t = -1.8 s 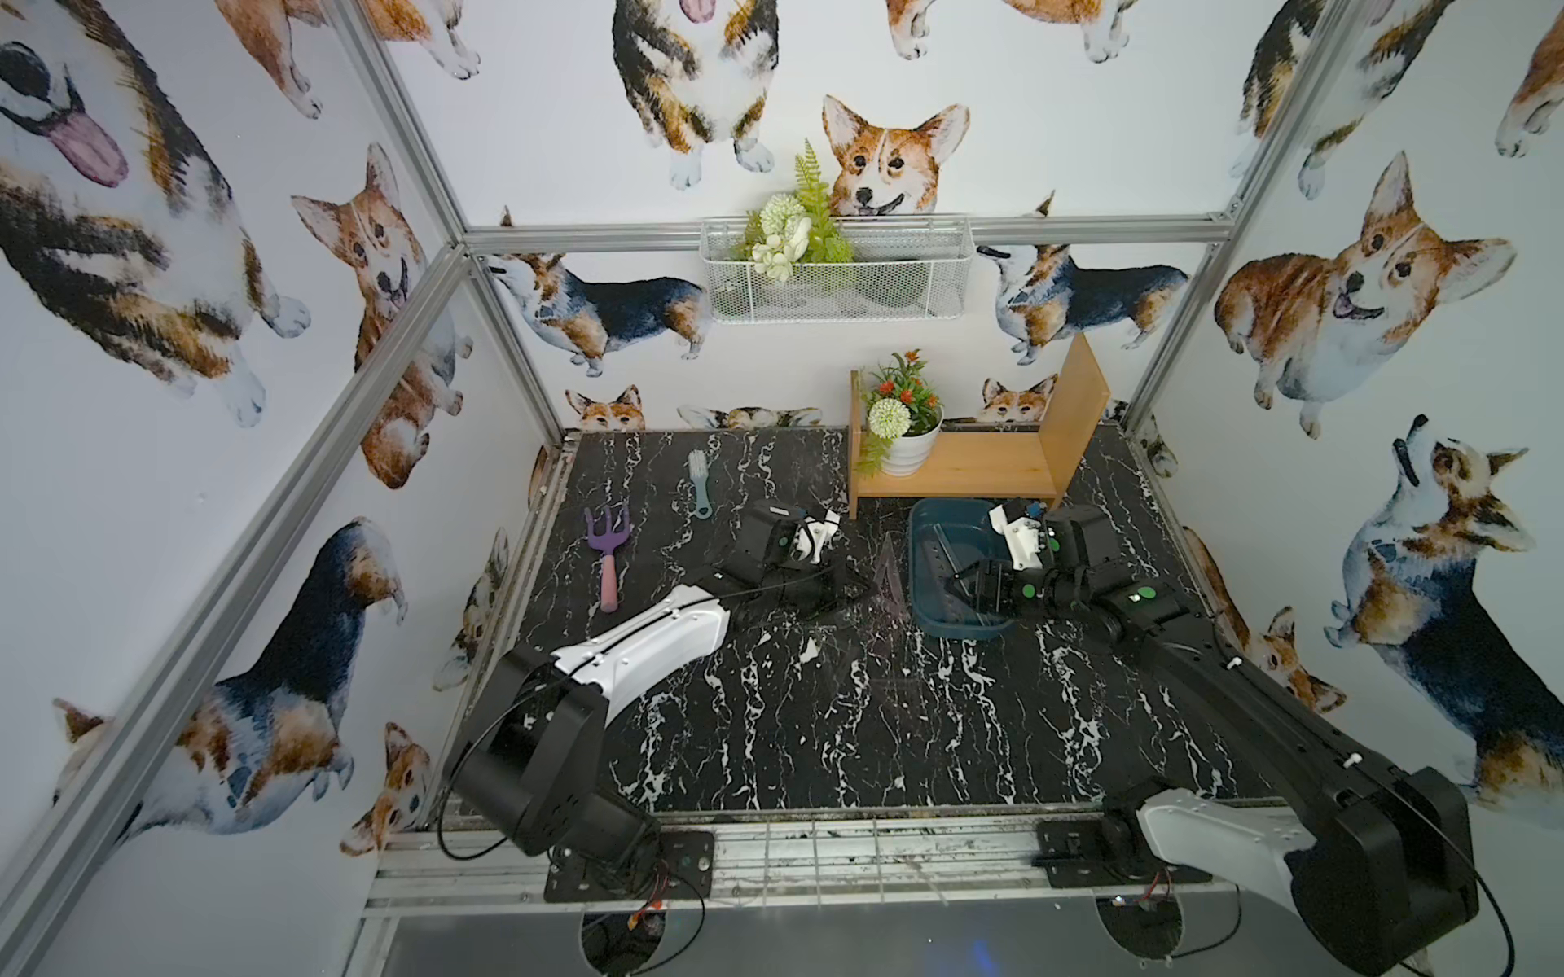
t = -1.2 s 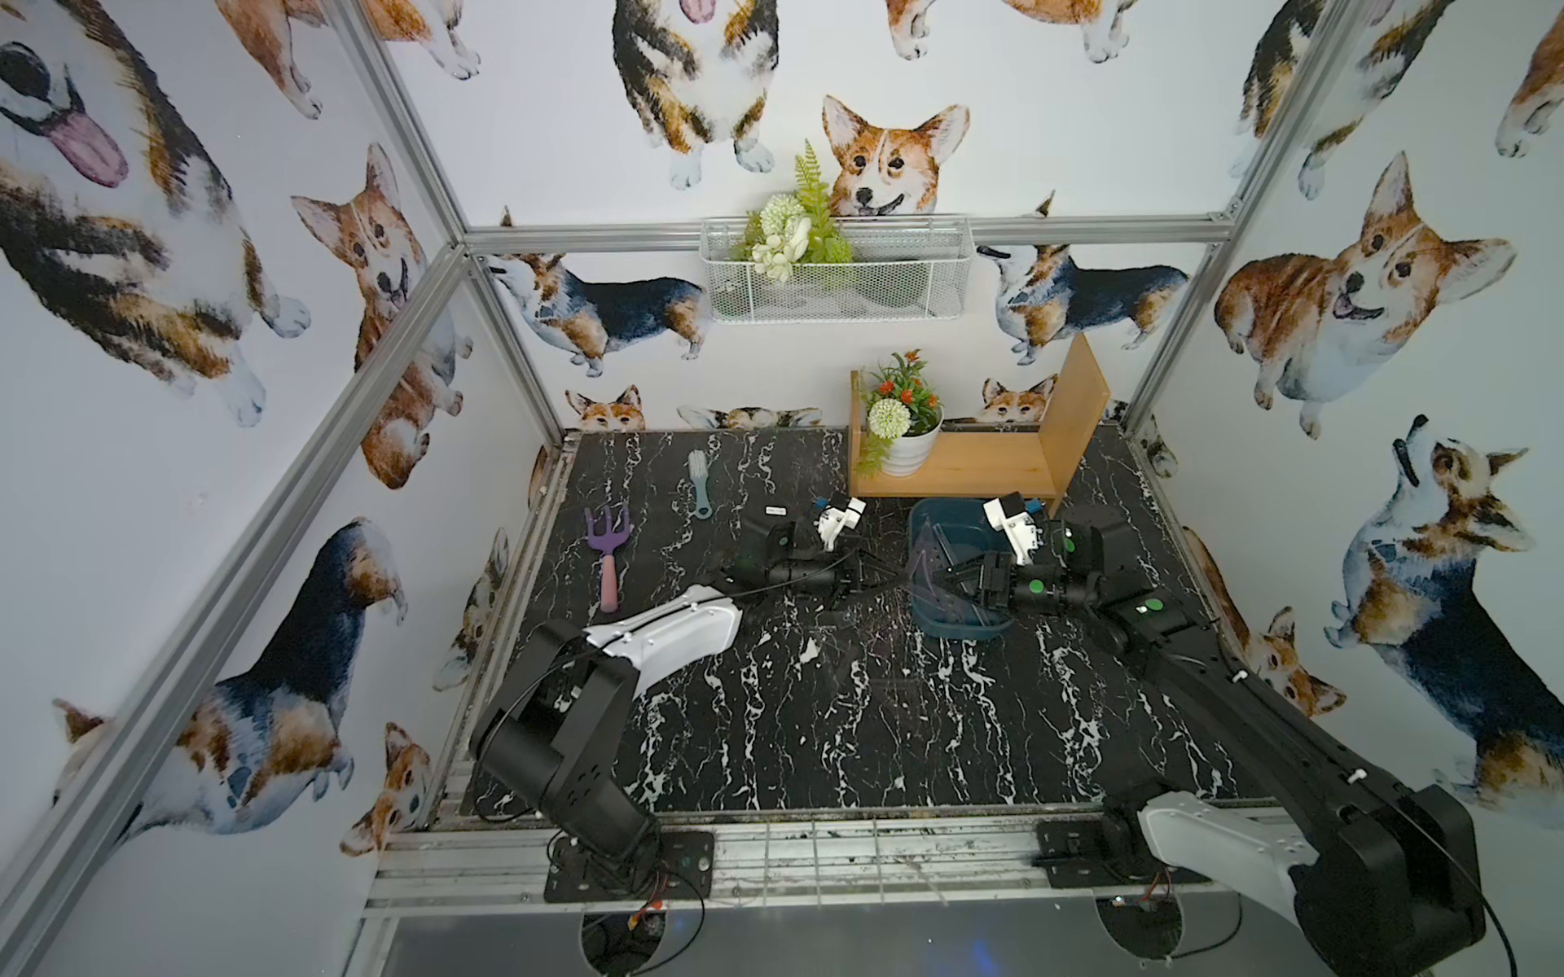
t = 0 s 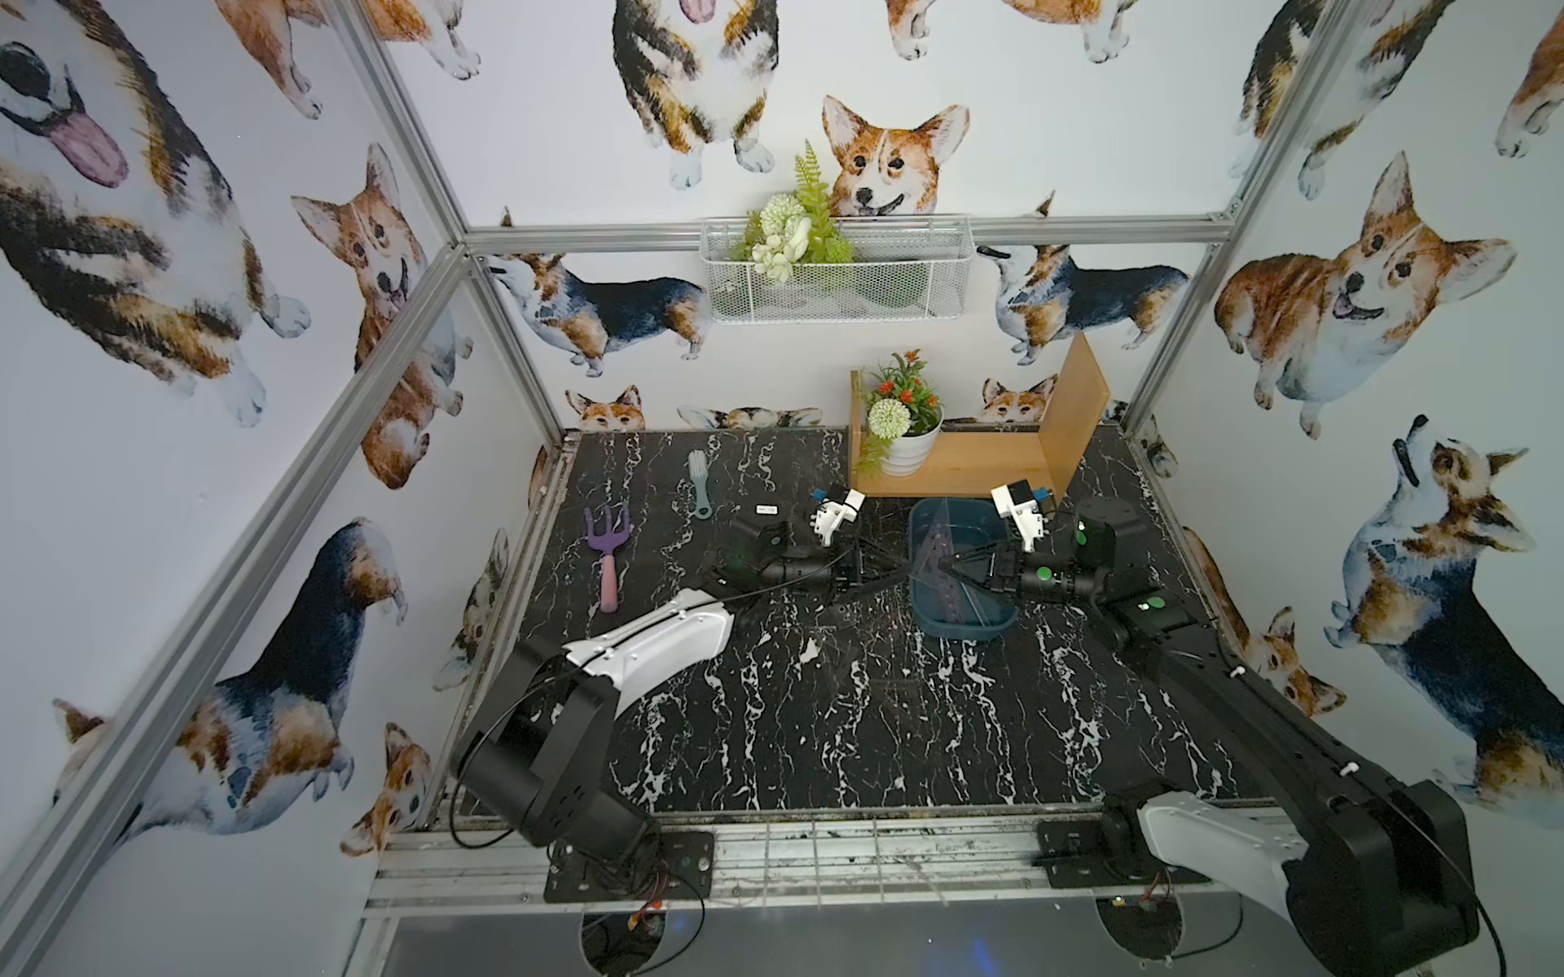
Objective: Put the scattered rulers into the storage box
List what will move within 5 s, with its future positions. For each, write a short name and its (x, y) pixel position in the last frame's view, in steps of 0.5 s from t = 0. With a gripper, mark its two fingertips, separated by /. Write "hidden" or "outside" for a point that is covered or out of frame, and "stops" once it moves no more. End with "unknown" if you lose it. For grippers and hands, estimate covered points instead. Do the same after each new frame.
left gripper: (899, 557)/(899, 586) (875, 574)/(872, 597) (855, 598)/(849, 616) (843, 623)/(836, 637) (840, 626)/(833, 641) (836, 629)/(829, 643) (827, 630)/(820, 646) (811, 634)/(804, 651) (792, 649)/(784, 667) (767, 666)/(760, 685) (757, 663)/(749, 683)
right gripper: (941, 564)/(941, 572) (952, 561)/(952, 568) (955, 564)/(956, 571) (943, 574)/(946, 581) (937, 576)/(941, 586) (936, 561)/(941, 576) (938, 541)/(943, 561) (923, 558)/(929, 578) (889, 592)/(897, 611) (857, 630)/(866, 647) (823, 649)/(833, 666)

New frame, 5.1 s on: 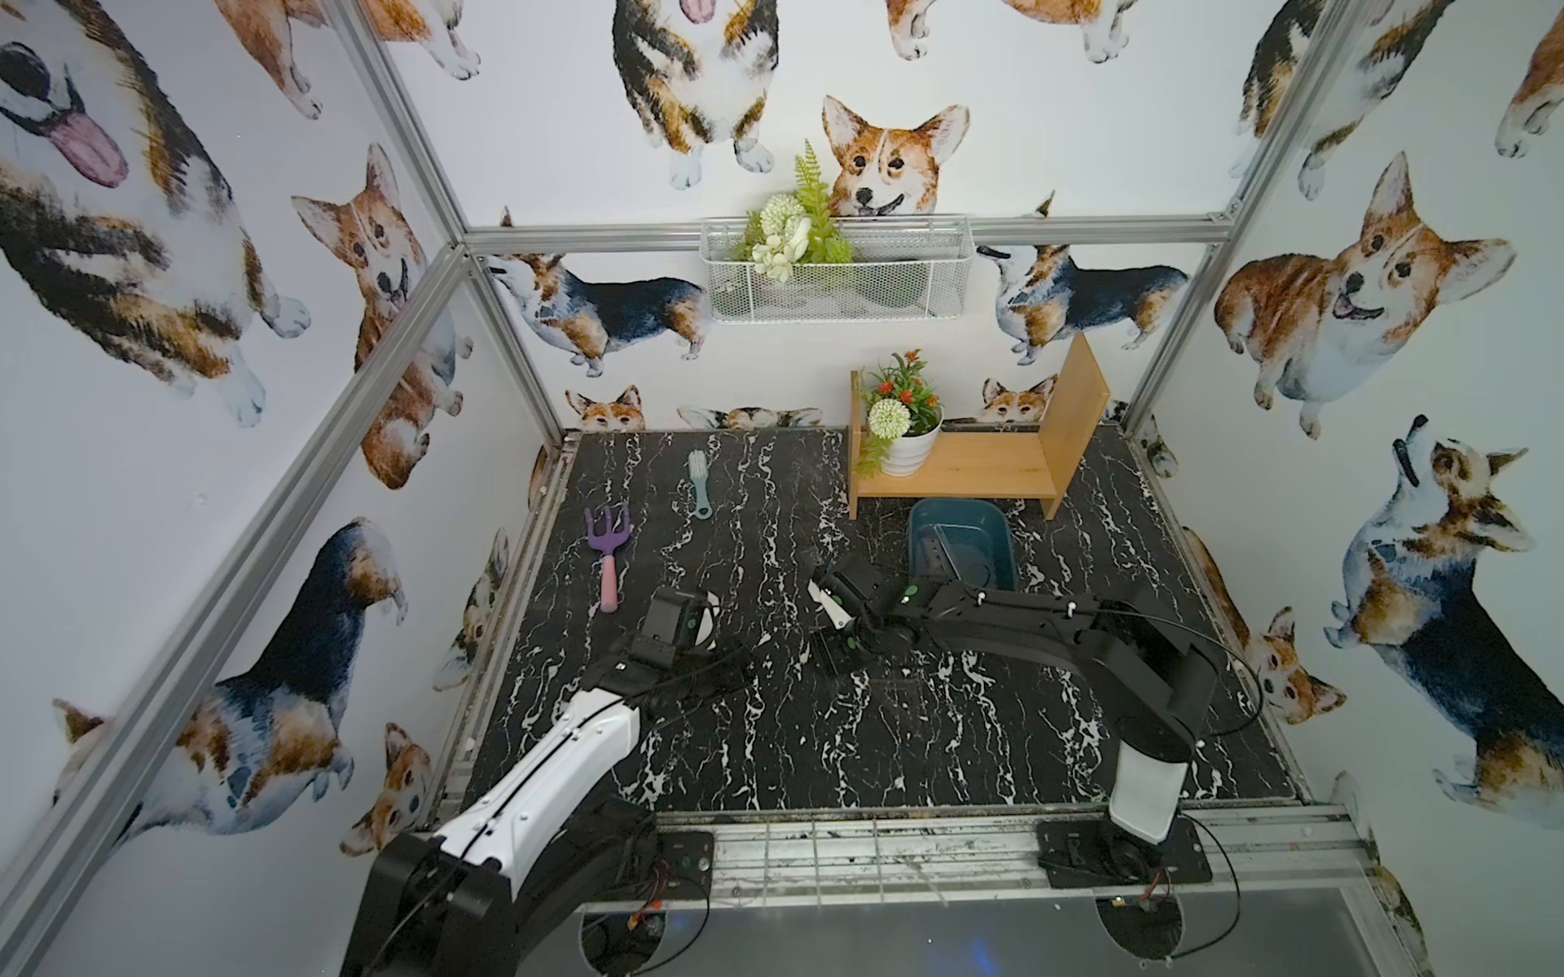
left gripper: (755, 662)/(748, 681) (755, 655)/(748, 674) (753, 648)/(745, 667) (753, 637)/(745, 657) (782, 637)/(777, 655) (814, 643)/(806, 657) (816, 652)/(806, 662) stops
right gripper: (816, 652)/(826, 669) (804, 659)/(814, 677) (800, 662)/(810, 680) (810, 650)/(819, 669) (852, 657)/(862, 677) (863, 662)/(873, 682) (865, 667)/(875, 686) (863, 669)/(872, 689) (859, 669)/(869, 688) (842, 666)/(851, 685) (826, 664)/(833, 681)

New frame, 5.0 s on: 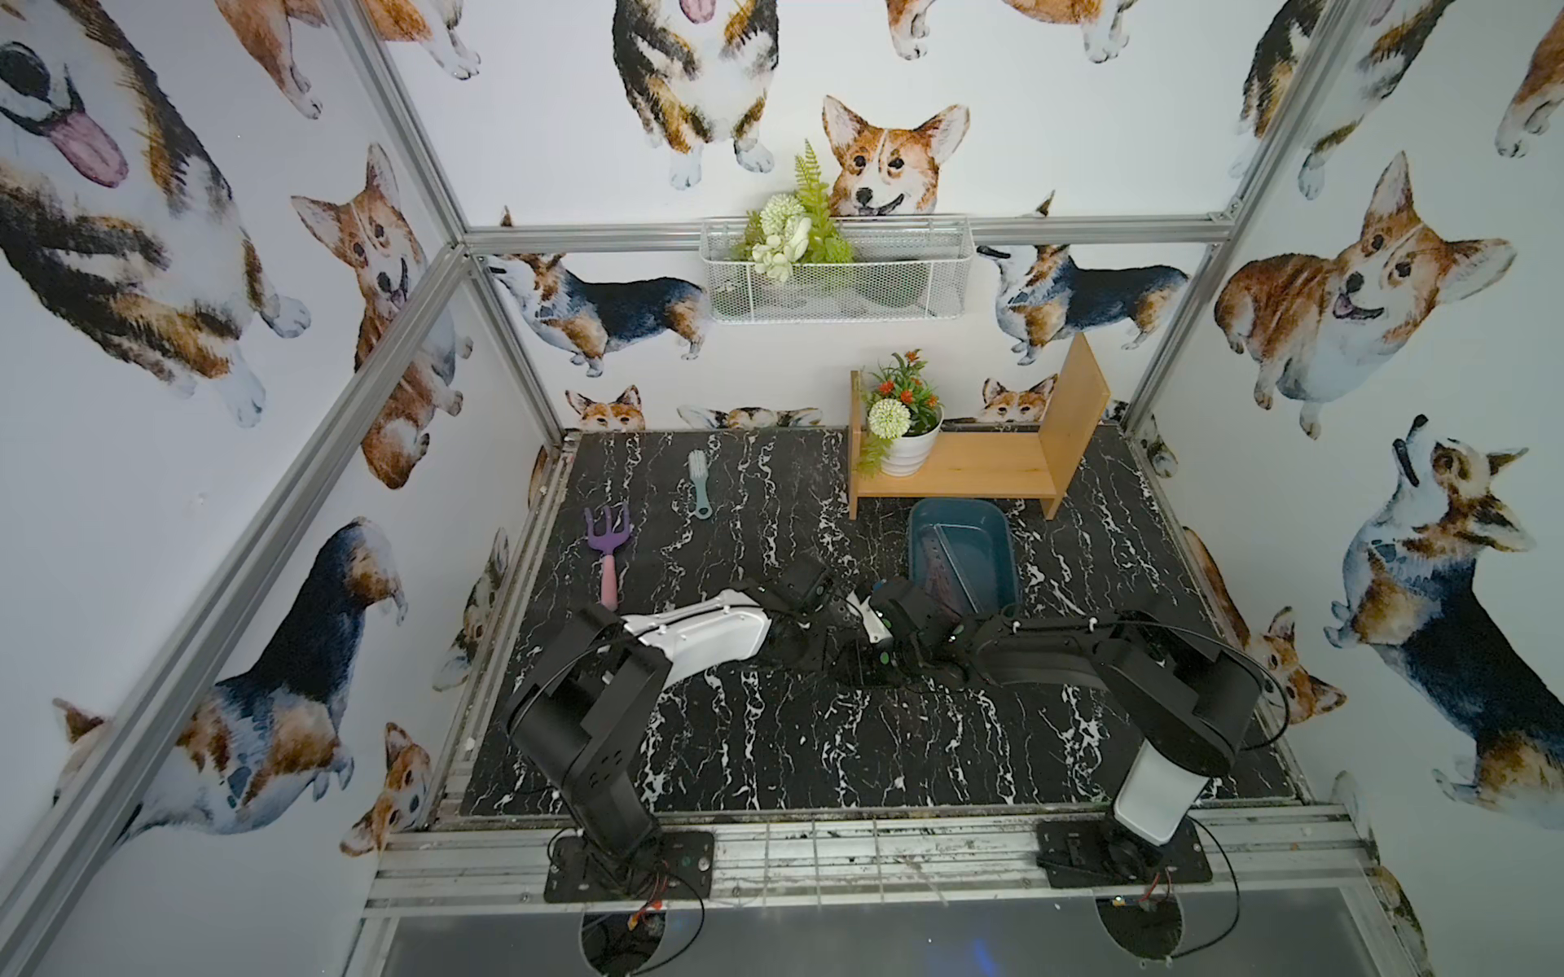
clear triangle ruler: (819, 677) (816, 671) (816, 667) (825, 648) (854, 624) (879, 611) (875, 612) (870, 609) (865, 606) stops
left gripper: (806, 659)/(797, 669) (807, 659)/(797, 669) (809, 659)/(799, 669) (790, 626)/(783, 641) (793, 605)/(788, 624) (827, 589)/(822, 610) (841, 580)/(837, 605) (851, 583)/(846, 611) (856, 594)/(853, 605) (857, 596)/(857, 604) (861, 588)/(861, 595)
right gripper: (826, 664)/(833, 681) (821, 662)/(826, 673) (821, 659)/(824, 667) (833, 640)/(836, 648) (869, 617)/(871, 624) (900, 603)/(900, 611) (895, 607)/(895, 615) (889, 604)/(889, 612) (890, 595)/(890, 617) (898, 584)/(898, 612) (935, 562)/(938, 589)

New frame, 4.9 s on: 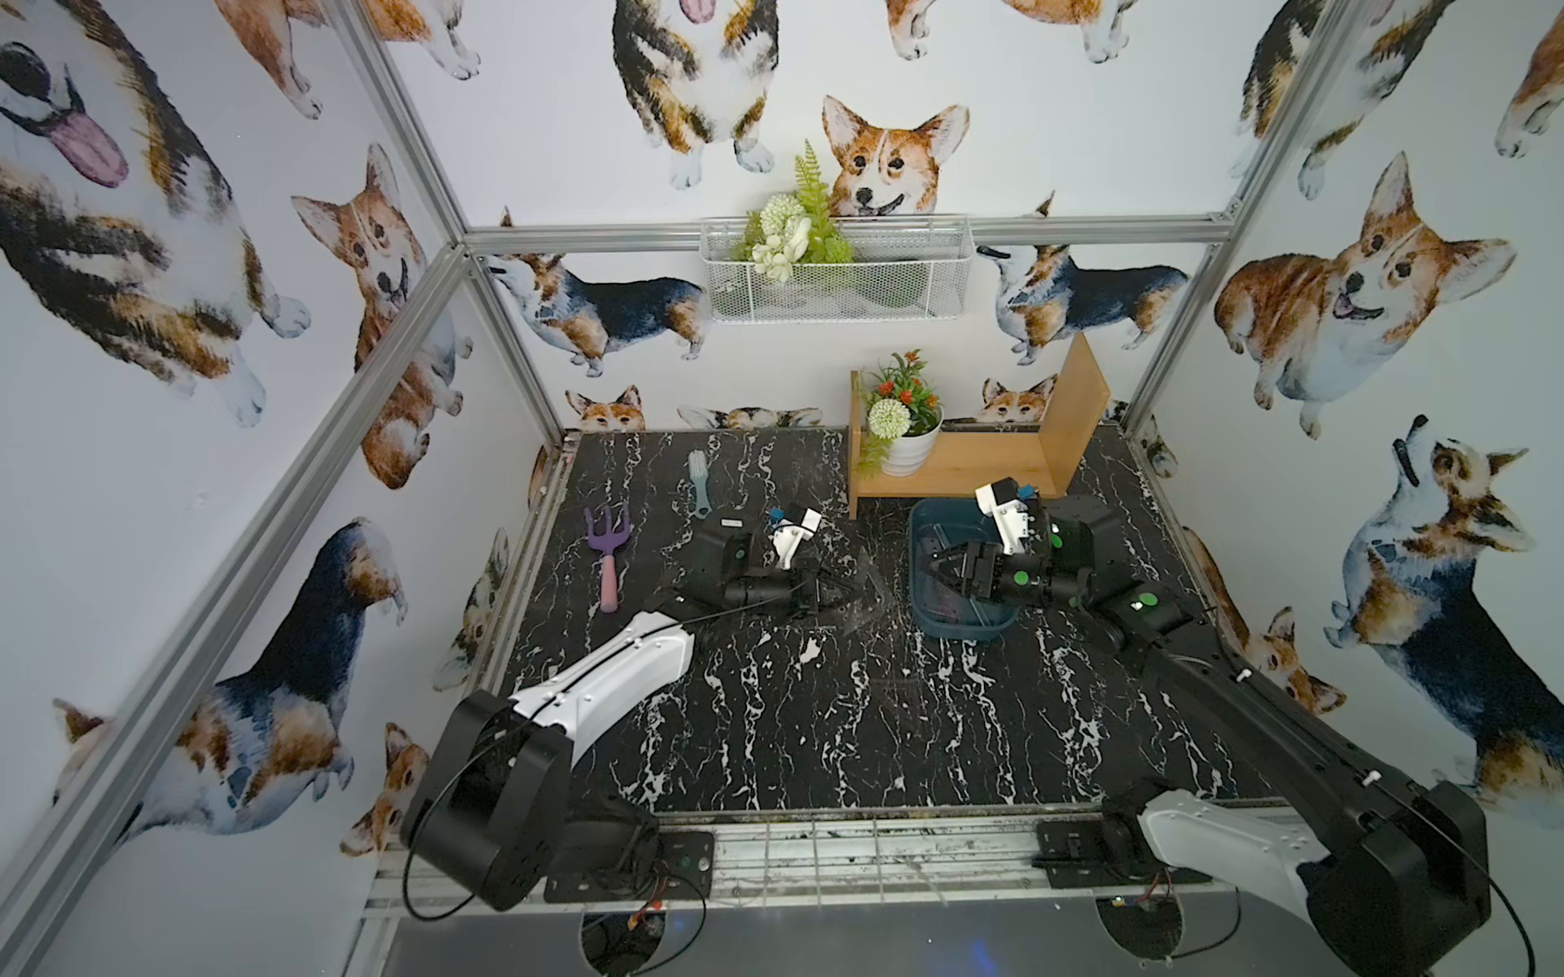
clear triangle ruler: (865, 596) (903, 592) (940, 587) (971, 584) stops
left gripper: (855, 589)/(855, 596) (896, 583)/(895, 590) (936, 576)/(934, 584) (970, 574)/(967, 581) (978, 584)/(974, 591) (986, 573)/(981, 586) (970, 546)/(965, 566) (894, 569)/(889, 593) (810, 602)/(805, 625) (775, 627)/(770, 647) (768, 638)/(763, 658)
right gripper: (931, 562)/(934, 589) (961, 566)/(964, 593) (990, 570)/(995, 597) (1014, 575)/(1019, 602) (1012, 578)/(1017, 605) (1010, 579)/(1015, 606) (1009, 583)/(1014, 610) (977, 628)/(982, 653) (921, 672)/(928, 693) (890, 689)/(897, 706) (879, 691)/(887, 708)

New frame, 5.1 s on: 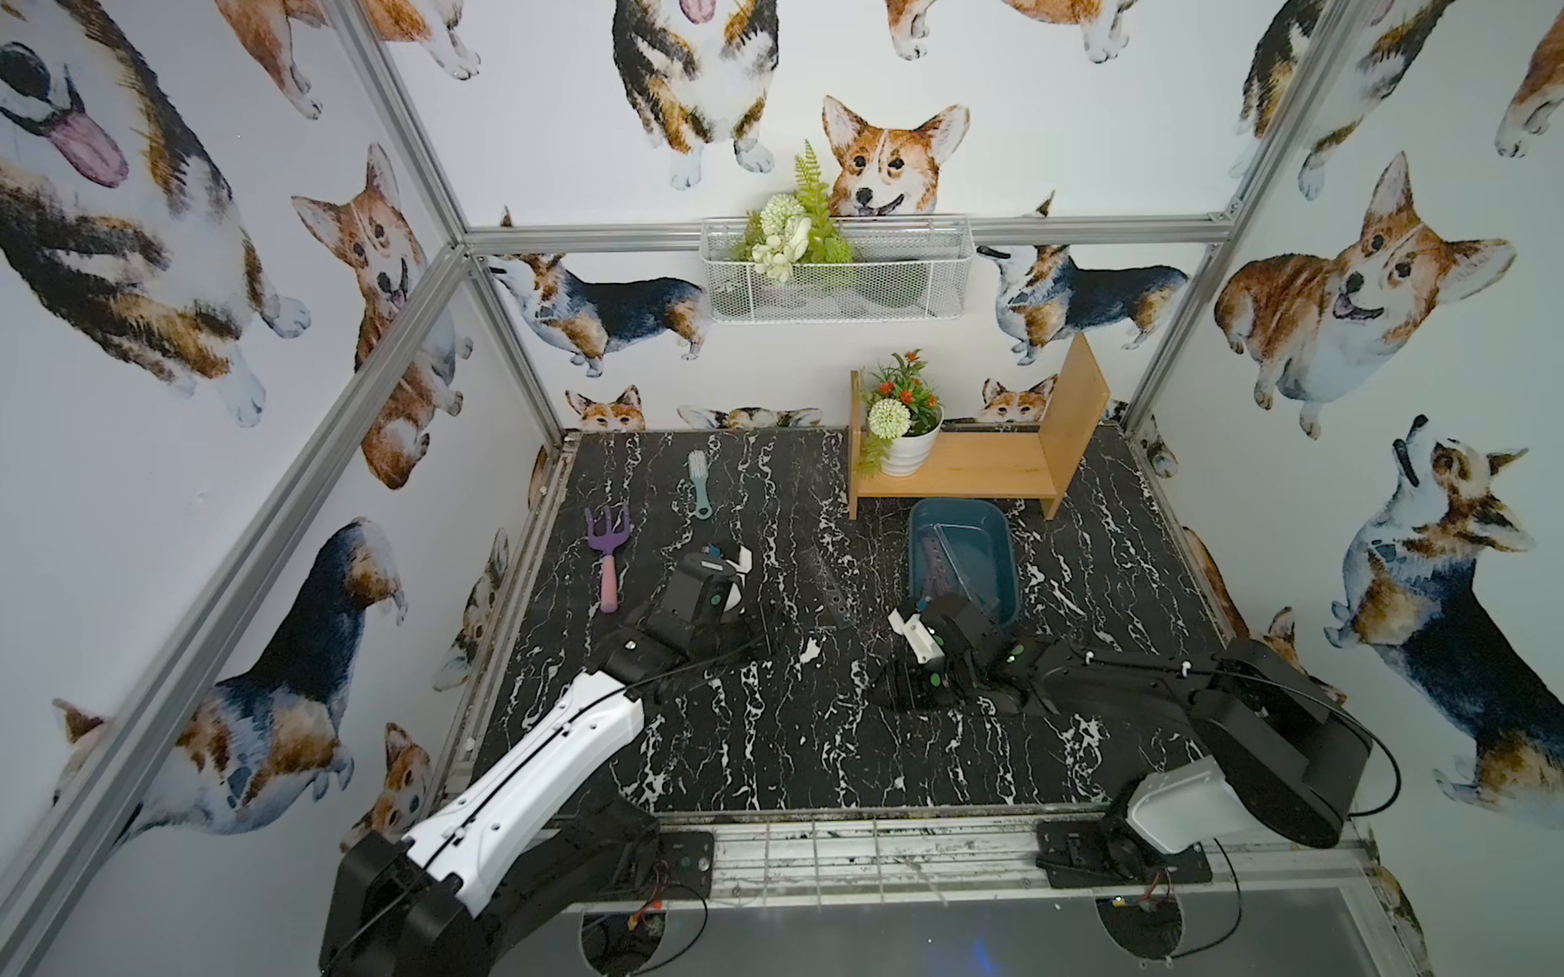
small transparent ruler: (894, 691) (887, 692) (860, 694) (845, 691) stops
left gripper: (767, 640)/(762, 659) (766, 641)/(761, 661) (762, 645)/(758, 664) (760, 647)/(755, 667) (762, 647)/(758, 667) (787, 659)/(782, 679) (826, 677)/(819, 691) (843, 685)/(834, 696) stops
right gripper: (877, 691)/(885, 708) (865, 691)/(872, 708) (836, 691)/(843, 708) (814, 669)/(821, 686) (819, 647)/(826, 667) (863, 672)/(870, 691) (880, 679)/(887, 699) (891, 688)/(898, 707) stops

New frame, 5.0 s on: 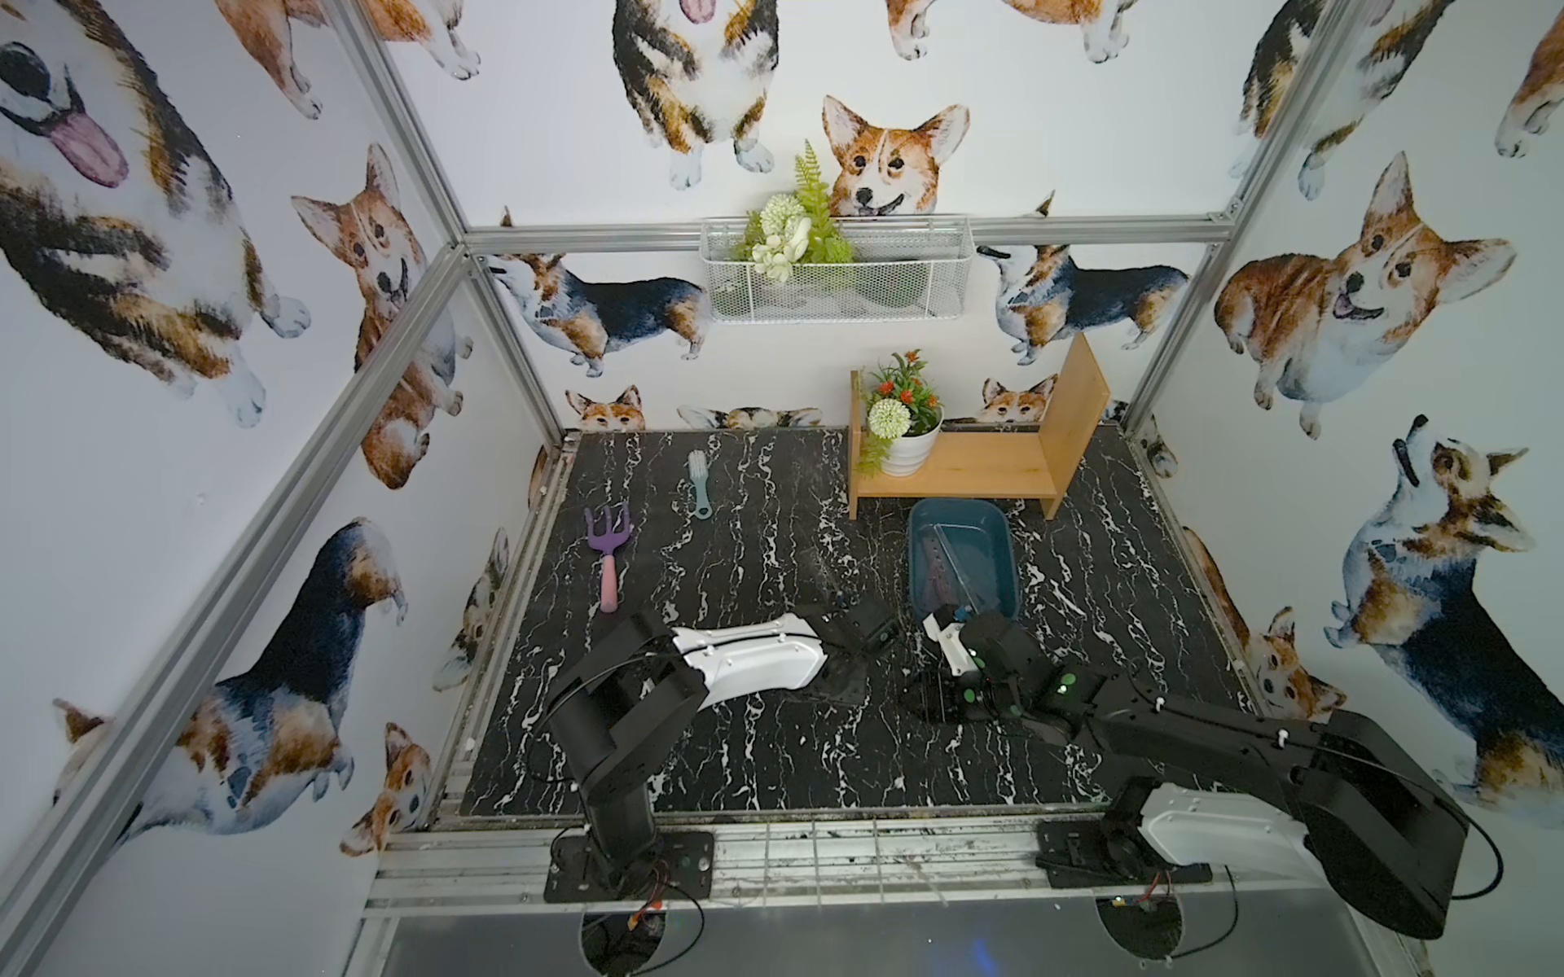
small transparent ruler: (845, 691) (845, 691) (845, 691) (845, 691) (843, 690) (843, 676) (863, 635) (924, 588) (950, 569) stops
left gripper: (850, 694)/(841, 703) (848, 691)/(838, 701) (841, 694)/(831, 703) (836, 694)/(826, 703) (833, 689)/(824, 701) (824, 668)/(818, 686) (800, 654)/(795, 673) (806, 649)/(802, 669) (818, 641)/(813, 661) stops
right gripper: (897, 694)/(904, 713) (888, 694)/(895, 711) (869, 689)/(876, 706) (854, 686)/(859, 701) (848, 684)/(850, 694) (851, 670)/(853, 677) (875, 634)/(877, 641) (936, 591)/(938, 598) (963, 573)/(966, 580) stops

